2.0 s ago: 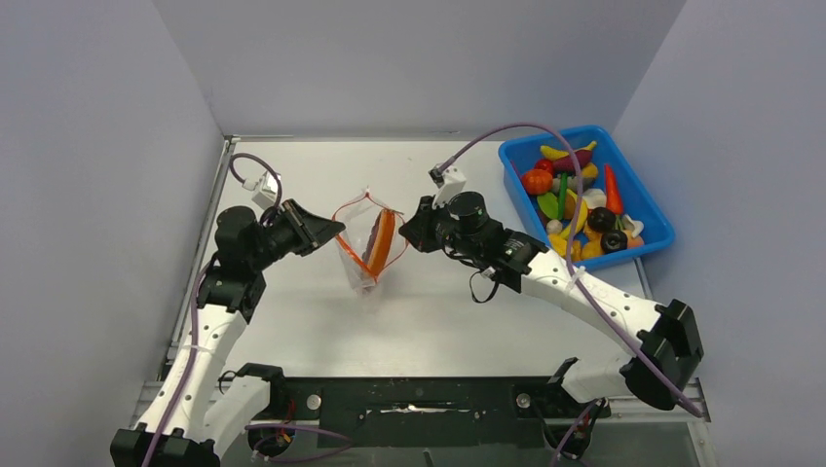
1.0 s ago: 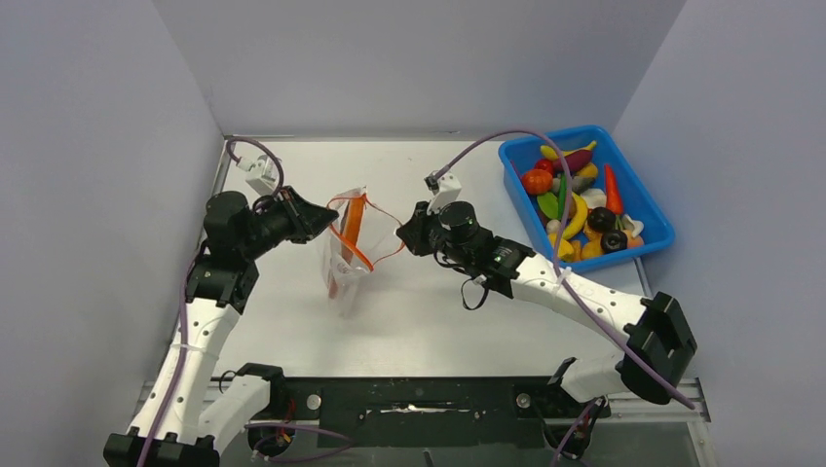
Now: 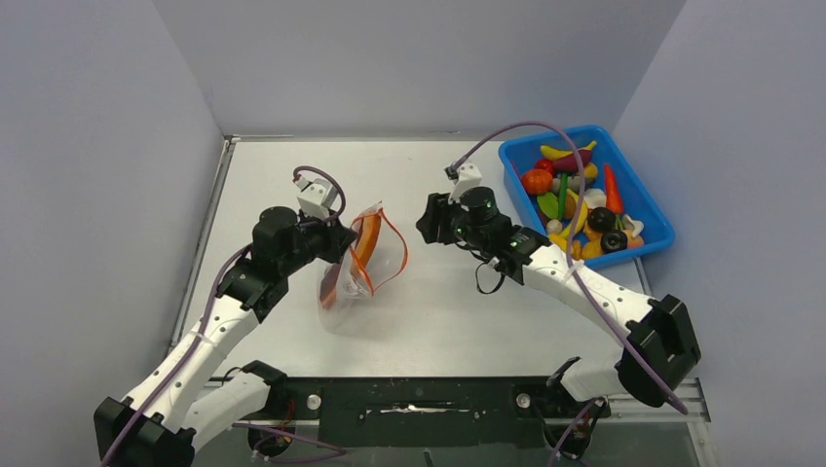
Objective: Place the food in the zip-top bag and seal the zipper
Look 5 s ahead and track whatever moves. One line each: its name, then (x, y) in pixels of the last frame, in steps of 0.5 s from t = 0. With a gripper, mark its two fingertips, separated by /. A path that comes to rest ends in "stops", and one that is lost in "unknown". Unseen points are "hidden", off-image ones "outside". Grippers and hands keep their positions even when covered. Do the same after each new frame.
clear zip-top bag with orange zipper: (360, 264) (360, 274) (357, 285) (351, 297) stops
orange and maroon toy food slice: (363, 245) (369, 259) (370, 269) (369, 280) stops
long green chili pepper: (563, 196) hidden hidden (563, 196) (563, 196) (563, 196) (563, 196) (565, 194) (574, 191) (548, 182) (504, 182)
purple sweet potato: (572, 161) (572, 161) (572, 161) (572, 161) (572, 161) (572, 161) (572, 161) (575, 162) (590, 165) hidden hidden
robot's left gripper: (357, 233)/(357, 233) (364, 238)/(364, 238) (364, 256)/(364, 256) (366, 265)/(366, 265) stops
robot's right gripper: (417, 224)/(433, 221) (486, 188)/(505, 187) (554, 182)/(569, 184) (560, 198)/(569, 201) (558, 208)/(566, 211) (555, 207)/(563, 210) (555, 208)/(561, 210) (556, 210)/(559, 211) (562, 210)/(565, 212) (543, 206)/(546, 207) (512, 214)/(515, 214)

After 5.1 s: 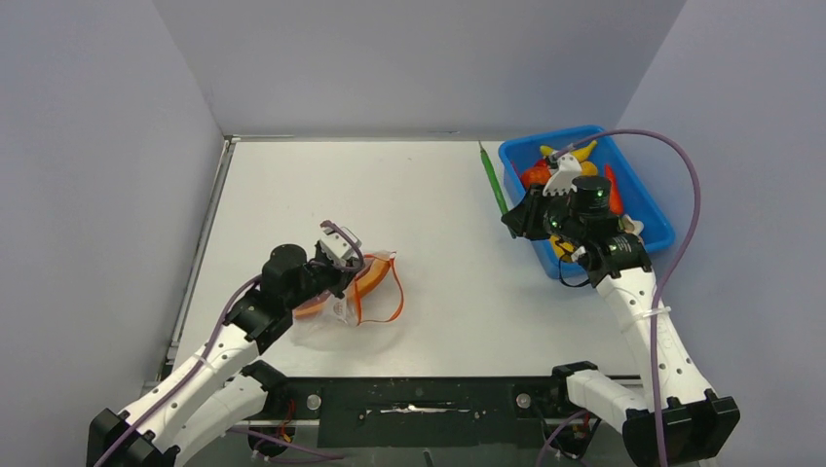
clear zip-top bag with orange zipper: (351, 293) (354, 283) (356, 274) (356, 275) (356, 277) (358, 279) (362, 283) (370, 288) stops
orange and maroon toy food slice: (366, 279) (368, 271) (370, 263) (372, 265) (373, 267) (376, 268) (379, 272) (380, 278) (384, 275) (389, 273) (394, 275)
long green chili pepper: (494, 184) (458, 230) (422, 276) (430, 288) (439, 300) (427, 299) (410, 293) (398, 280) hidden hidden (391, 290)
robot's left gripper: (364, 262)/(364, 262) (365, 242)/(365, 242) (368, 236)/(368, 236) (370, 240)/(370, 240) (371, 241)/(371, 241) (374, 243)/(374, 243) (380, 250)/(380, 250) (386, 255)/(386, 255) stops
robot's right gripper: (502, 219)/(505, 219) (461, 262)/(463, 261) (443, 299)/(445, 298) (448, 311)/(450, 309) (455, 324)/(457, 322) (459, 315)/(461, 313) (427, 312)/(429, 309) (414, 287)/(416, 282) (409, 274)/(410, 270) (421, 297)/(421, 293) (411, 291)/(410, 287)

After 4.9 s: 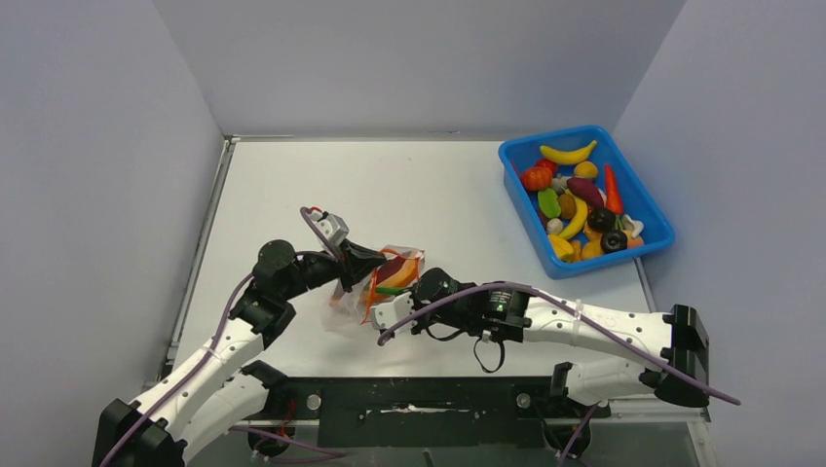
clear zip-top bag with orange zipper: (376, 286) (374, 286) (370, 282) (362, 272) (358, 269) (356, 274) stops
orange and maroon toy food slice: (394, 275) (391, 275) (385, 271) (373, 258) (367, 254) (365, 258) stops
long green chili pepper: (392, 290) (386, 289) (378, 284) (365, 272) (360, 271) (359, 274) stops
robot's left gripper: (386, 257)/(386, 257) (386, 257)/(386, 257) (381, 252)/(381, 252) (354, 233)/(354, 233) (349, 237)/(349, 237) (350, 240)/(350, 240) stops
robot's right gripper: (413, 292)/(412, 289) (402, 283)/(397, 273) (409, 283)/(412, 255) (423, 208)/(450, 192) (480, 190)/(500, 184) (533, 179)/(554, 179) (529, 168)/(553, 180) (530, 165)/(555, 184) (529, 166)/(552, 184) (530, 168)/(547, 185) (533, 172)/(546, 184)

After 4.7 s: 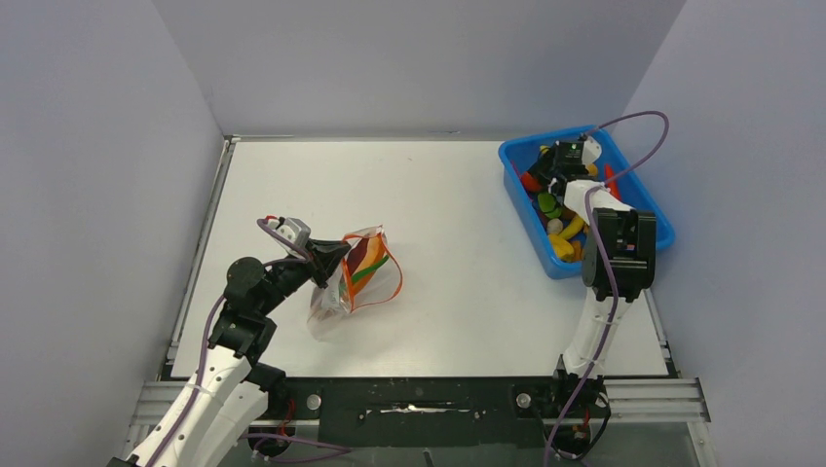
small orange pumpkin: (534, 179) (536, 182) (551, 179) (561, 177) (526, 186) (477, 207) (417, 237) (389, 246) (374, 255) (368, 274) (367, 284)
robot's right gripper: (533, 171)/(546, 184) (534, 175)/(547, 187) (551, 171)/(565, 182) (562, 172)/(578, 181) (529, 175)/(548, 181) (471, 206)/(488, 208) (415, 231)/(431, 230) (386, 247)/(402, 245) (368, 251)/(384, 248) (359, 255)/(384, 249) (380, 241)/(407, 228)

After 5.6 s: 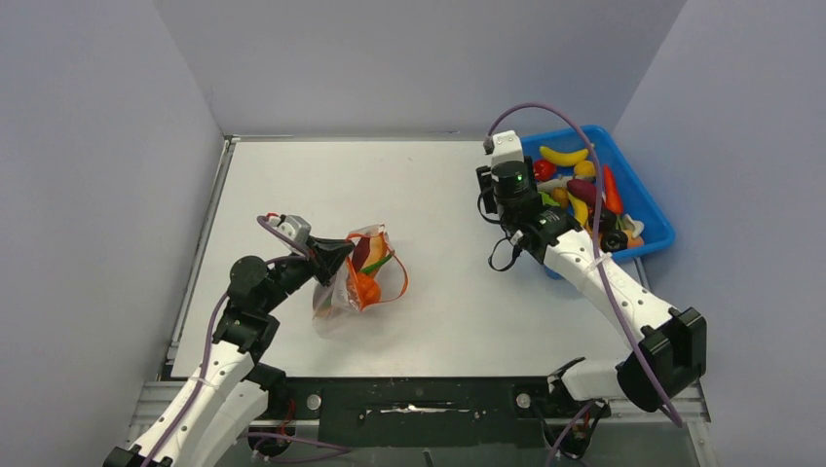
purple sweet potato: (586, 194) (586, 194) hidden hidden hidden hidden hidden hidden (468, 195) (416, 211) (383, 238)
robot's right gripper: (496, 190)/(515, 186) (553, 188)/(569, 184) (571, 200)/(588, 191) (571, 201)/(593, 185) (574, 196)/(588, 185) (573, 195)/(587, 185) (559, 178)/(577, 172) (512, 186)/(531, 181) (460, 200)/(478, 191) (407, 219)/(420, 206) (371, 252)/(384, 239)

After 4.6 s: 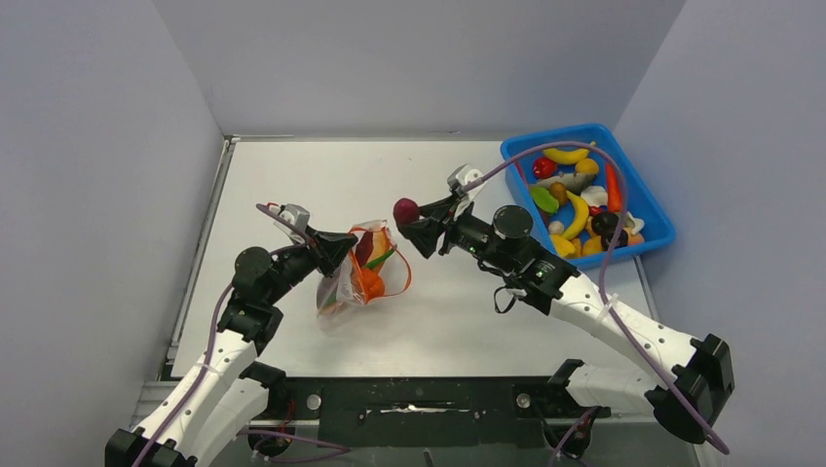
purple sweet potato: (407, 214) (382, 242) (377, 257) (383, 260) (385, 264) (380, 270) (377, 276) stops
robot's right gripper: (399, 226)/(412, 212) (368, 257)/(381, 244) (364, 265)/(378, 251) (364, 257)/(383, 238) (401, 223)/(424, 212) (481, 177)/(501, 172) (549, 178)/(571, 176) (547, 191)/(568, 190) (548, 188)/(567, 187) stops

